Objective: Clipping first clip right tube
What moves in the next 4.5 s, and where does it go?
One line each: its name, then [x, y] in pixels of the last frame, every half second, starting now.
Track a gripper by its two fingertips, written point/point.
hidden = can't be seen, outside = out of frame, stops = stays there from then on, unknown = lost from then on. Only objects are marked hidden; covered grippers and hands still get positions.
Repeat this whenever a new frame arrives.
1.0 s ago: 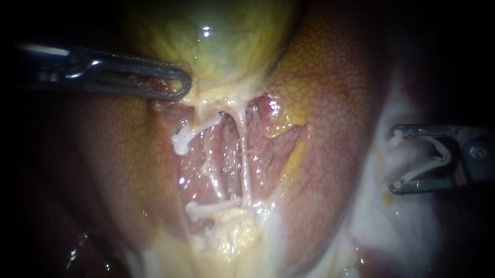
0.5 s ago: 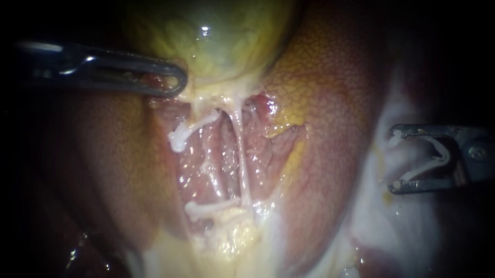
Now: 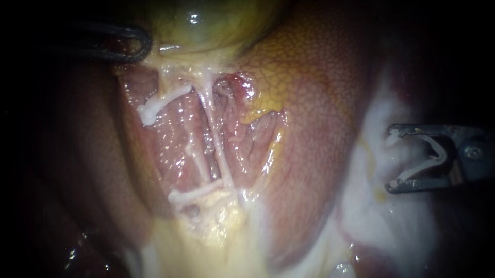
white surgical clip: [418, 156] [384, 158] [333, 160] [292, 160] [270, 158] [252, 156] [236, 164] [231, 194] [222, 194] [221, 190]
left gripper: [150, 46]/[148, 40] [151, 49]/[148, 43] [159, 59]/[157, 54] [159, 60]/[157, 55] [159, 60]/[157, 55] [159, 60]/[157, 55] [161, 61]/[158, 55] [163, 62]/[161, 57] stops
right gripper: [389, 130]/[387, 188] [354, 130]/[353, 188] [302, 133]/[298, 192] [265, 137]/[259, 191] [245, 138]/[239, 188] [227, 140]/[225, 182] [209, 149]/[214, 193] [200, 181]/[212, 228] [189, 191]/[196, 218] [186, 196]/[189, 208]

